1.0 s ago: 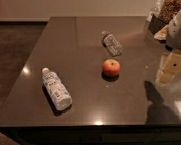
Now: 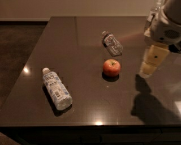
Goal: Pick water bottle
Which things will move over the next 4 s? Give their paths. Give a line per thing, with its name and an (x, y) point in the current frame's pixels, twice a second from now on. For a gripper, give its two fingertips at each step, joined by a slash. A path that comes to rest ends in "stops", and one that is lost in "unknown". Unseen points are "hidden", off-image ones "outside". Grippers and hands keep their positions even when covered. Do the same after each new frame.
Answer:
clear plastic water bottle: (113, 43) (113, 43) (113, 43) (113, 43) (113, 43) (113, 43) (112, 43) (108, 40) (101, 33)
robot gripper: (144, 76)/(145, 34) (126, 63)/(140, 31) (107, 49)/(135, 28) (102, 46)/(130, 31) (100, 45)/(129, 32) (101, 47)/(125, 36) (104, 47)/(119, 39) (104, 44)/(112, 37) (97, 37)/(105, 31)

